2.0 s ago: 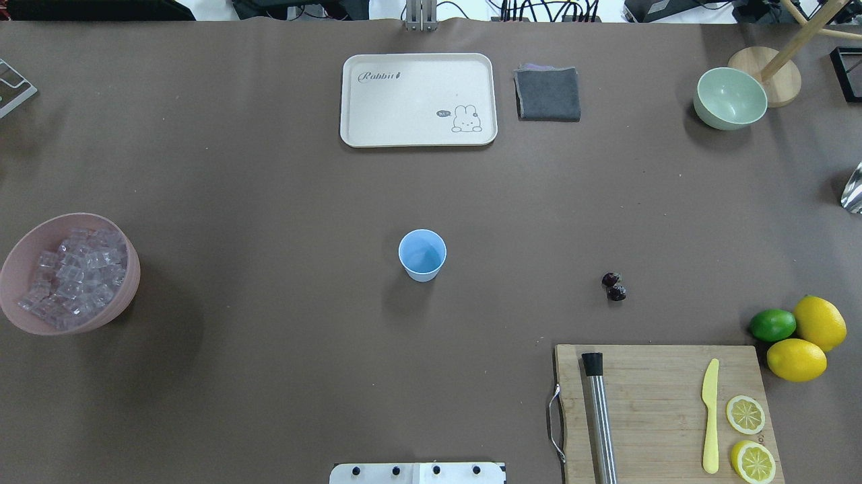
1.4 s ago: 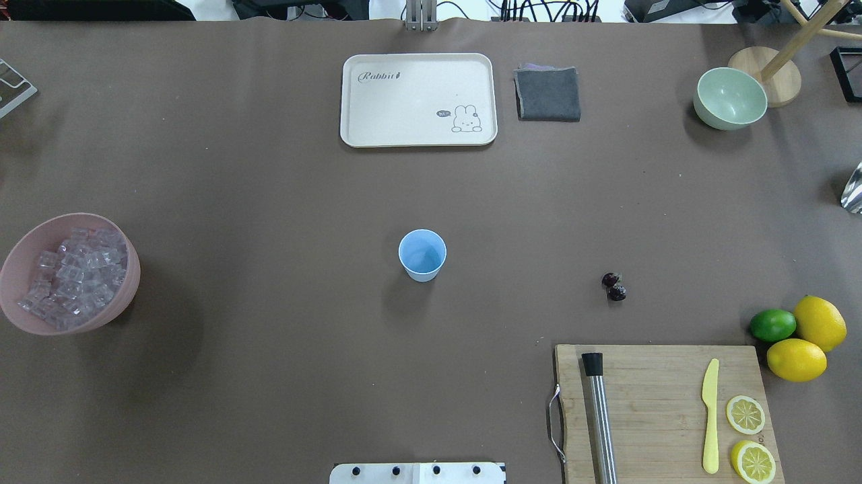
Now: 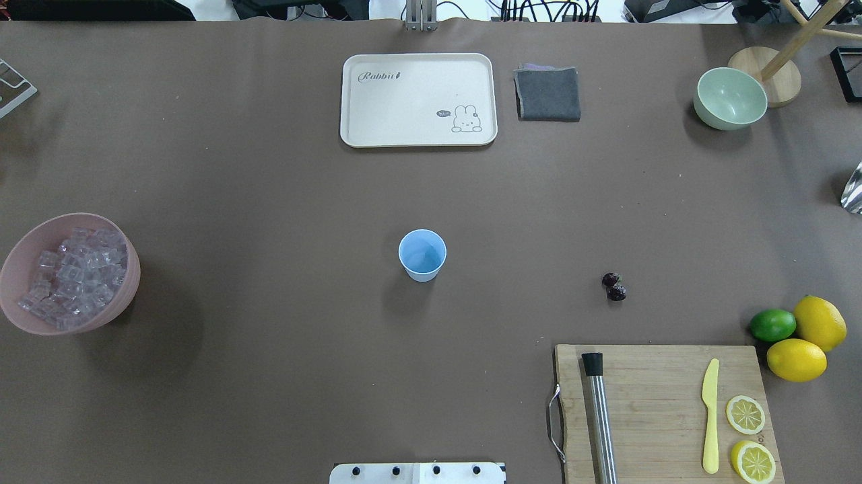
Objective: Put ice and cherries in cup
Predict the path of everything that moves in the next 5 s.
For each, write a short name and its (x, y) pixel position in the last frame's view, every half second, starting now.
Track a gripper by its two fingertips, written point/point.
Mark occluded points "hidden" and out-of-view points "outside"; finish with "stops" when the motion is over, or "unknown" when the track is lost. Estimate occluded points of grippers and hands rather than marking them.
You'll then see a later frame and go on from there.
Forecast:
robot's left gripper: outside outside (12, 127)/(58, 145) (43, 195)/(89, 213) (45, 261)/(80, 290) (36, 266)/(58, 307) (23, 266)/(43, 306) (28, 271)/(45, 307) (26, 281)/(42, 317) (20, 287)/(34, 320) (25, 292)/(37, 321)

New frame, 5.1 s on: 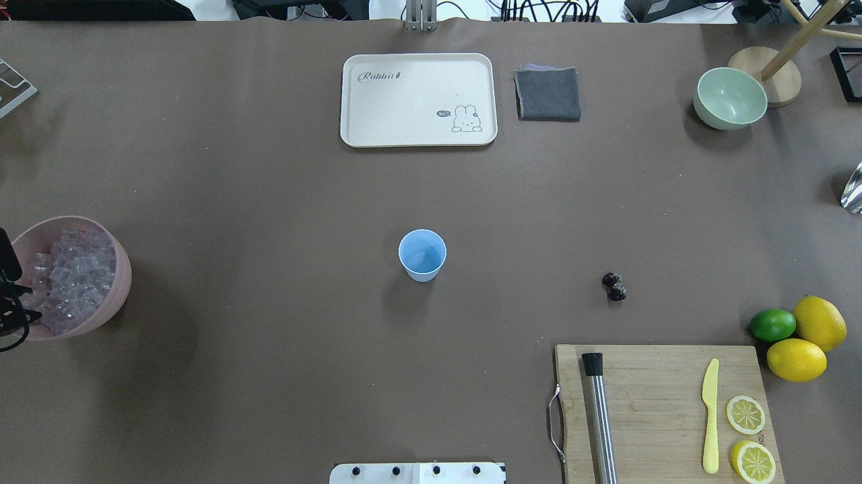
clear ice cube: (32, 301) (33, 300) (43, 273) (84, 209) (200, 210) (317, 211) (403, 222) (429, 239) (431, 255) (427, 261) (427, 261)
robot's left gripper: (26, 293)/(37, 319) (30, 296)/(36, 311) (35, 274)/(42, 288) (69, 195)/(78, 206) (164, 163)/(178, 168) (309, 201)/(326, 201) (395, 223)/(412, 221) (419, 245)/(436, 243) (412, 252)/(451, 248) (352, 241)/(404, 238) (200, 231)/(247, 243)

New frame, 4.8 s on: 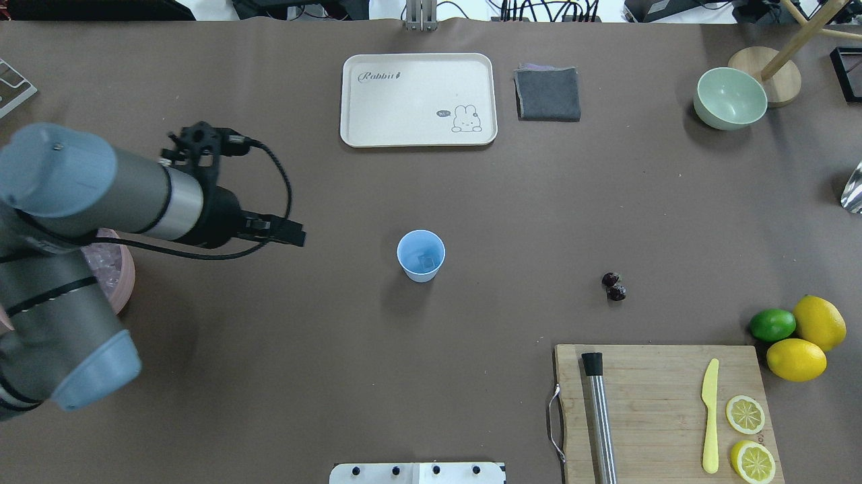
robot's left gripper: (259, 233)/(308, 239) (96, 239)/(140, 261) (33, 274)/(69, 300) (43, 270)/(78, 294) (55, 270)/(85, 291) (58, 277)/(81, 295) (49, 280)/(67, 297) (53, 281)/(66, 293) stops

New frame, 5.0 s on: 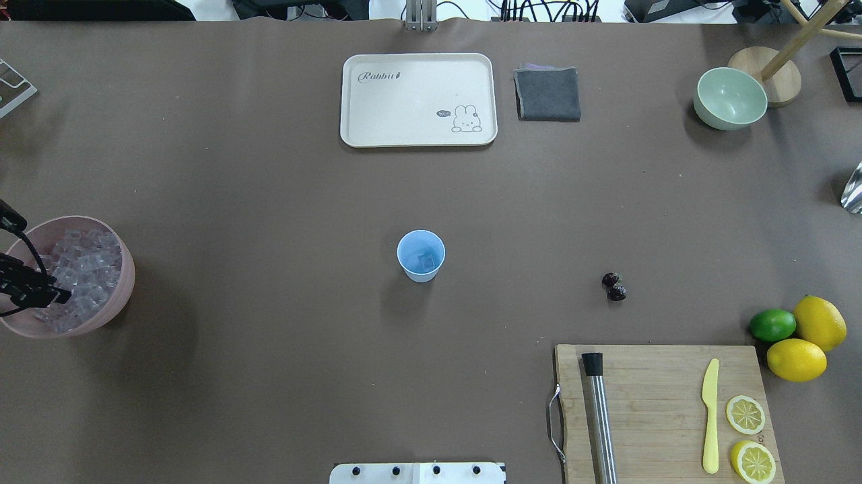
clear ice cube: (62, 292) (63, 292) (60, 287) (56, 282) (106, 240) (203, 219) (346, 227) (405, 237) (416, 256) stops
robot's left gripper: (54, 285)/(69, 298) (58, 286)/(70, 296) (62, 287)/(70, 294) (53, 280)/(60, 287) (75, 243)/(84, 248) (190, 208)/(200, 208) (345, 228)/(357, 226) (406, 240)/(418, 237) (401, 247)/(429, 240) (352, 248)/(403, 243) (192, 230)/(239, 240)

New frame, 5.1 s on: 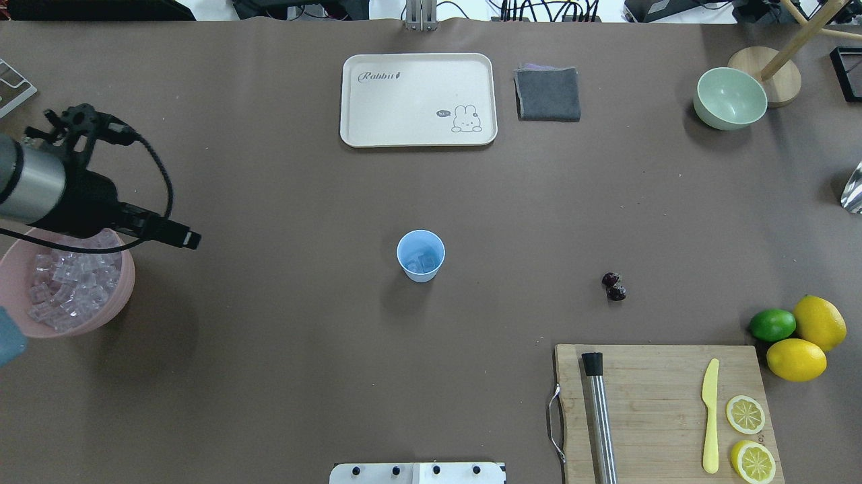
robot's left gripper: (155, 228)/(200, 243) (52, 248)/(92, 269) (35, 258)/(76, 278) (51, 267)/(92, 280) (74, 262)/(107, 273) (78, 263)/(107, 273) (83, 260)/(112, 269) (88, 257)/(116, 266) (89, 258)/(115, 266) (92, 260)/(112, 267) (93, 264)/(111, 270)

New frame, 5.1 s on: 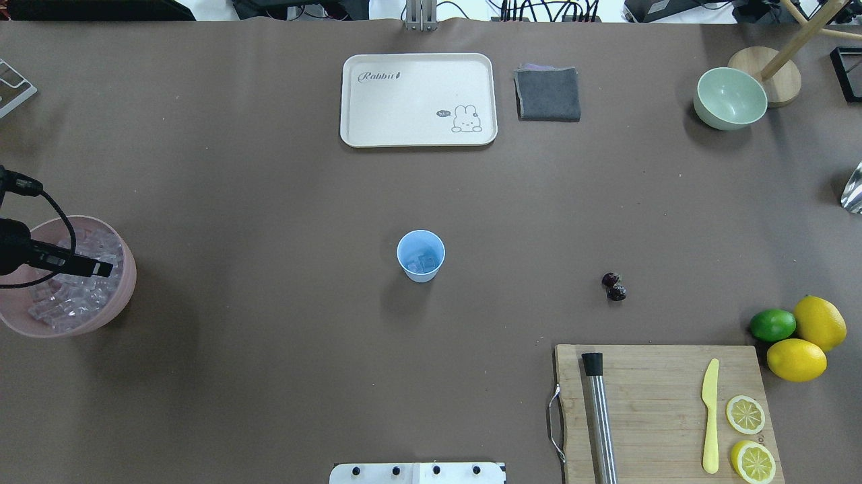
clear ice cube: (101, 272) (94, 267) (117, 242) (208, 212) (351, 231) (375, 239) (398, 246) (422, 253) stops
robot's left gripper: (93, 265)/(111, 271) (85, 260)/(101, 266) (103, 236)/(119, 239) (200, 210)/(217, 208) (343, 233)/(364, 227) (402, 243)/(425, 235) (401, 245)/(430, 235) (389, 245)/(435, 230) (304, 235)/(359, 231) (104, 183)/(160, 196) outside
robot's right gripper: outside outside outside outside outside outside outside outside outside (853, 125)/outside (744, 127)/(803, 139)

